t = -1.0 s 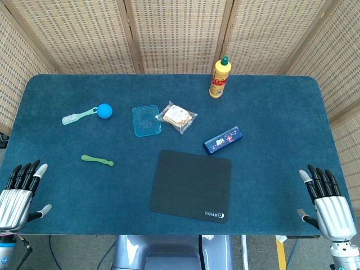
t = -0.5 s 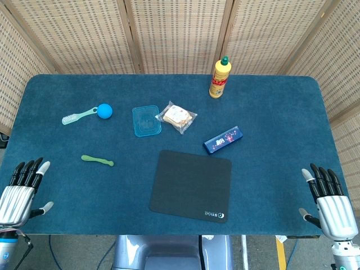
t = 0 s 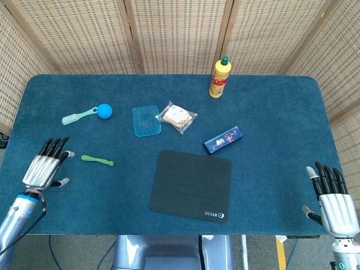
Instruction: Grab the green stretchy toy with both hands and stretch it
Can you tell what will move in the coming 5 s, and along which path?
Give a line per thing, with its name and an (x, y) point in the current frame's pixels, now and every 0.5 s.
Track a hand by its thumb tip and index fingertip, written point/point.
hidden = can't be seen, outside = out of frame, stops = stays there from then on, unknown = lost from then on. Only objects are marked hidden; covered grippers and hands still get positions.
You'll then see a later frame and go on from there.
green stretchy toy: (97, 160) (97, 160) (98, 161) (98, 160) (100, 161) (103, 161) (112, 161) (134, 161) (170, 163) (192, 165) (198, 168)
left robot hand: (68, 179)/(73, 155) (82, 162)/(85, 151) (85, 162)/(87, 154) (86, 161)/(88, 154) (88, 161)/(90, 154) (91, 162)/(92, 155) (100, 162)/(101, 155) (123, 164)/(125, 157) (159, 166)/(161, 160) (181, 168)/(184, 162) (186, 170)/(189, 164)
right robot hand: (303, 208)/(308, 167) (309, 205)/(314, 165) (309, 204)/(314, 164) (309, 204)/(314, 164) (309, 204)/(314, 164) (308, 204)/(313, 164) (306, 203)/(310, 162) (291, 194)/(291, 157) (264, 178)/(257, 149) (238, 177)/(229, 156) (224, 180)/(213, 161)

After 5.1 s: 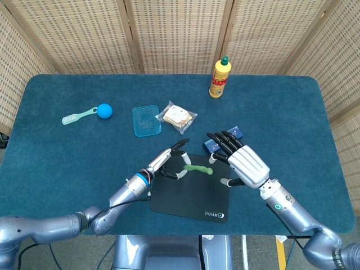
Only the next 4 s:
green stretchy toy: (198, 168) (200, 171) (201, 172) (202, 172) (202, 172) (203, 172) (203, 170) (196, 164) (186, 156)
left robot hand: (186, 170)/(189, 164) (188, 173)/(191, 167) (189, 174)/(192, 168) (190, 174)/(193, 168) (190, 174)/(193, 169) (190, 174)/(193, 169) (187, 172)/(189, 167) (172, 163)/(174, 158) (144, 151)/(145, 145)
right robot hand: (222, 180)/(211, 162) (215, 181)/(205, 166) (210, 179)/(204, 167) (210, 178)/(206, 169) (211, 175)/(207, 170) (213, 174)/(209, 170) (217, 172)/(213, 168) (219, 168)/(216, 165) (227, 166)/(223, 163)

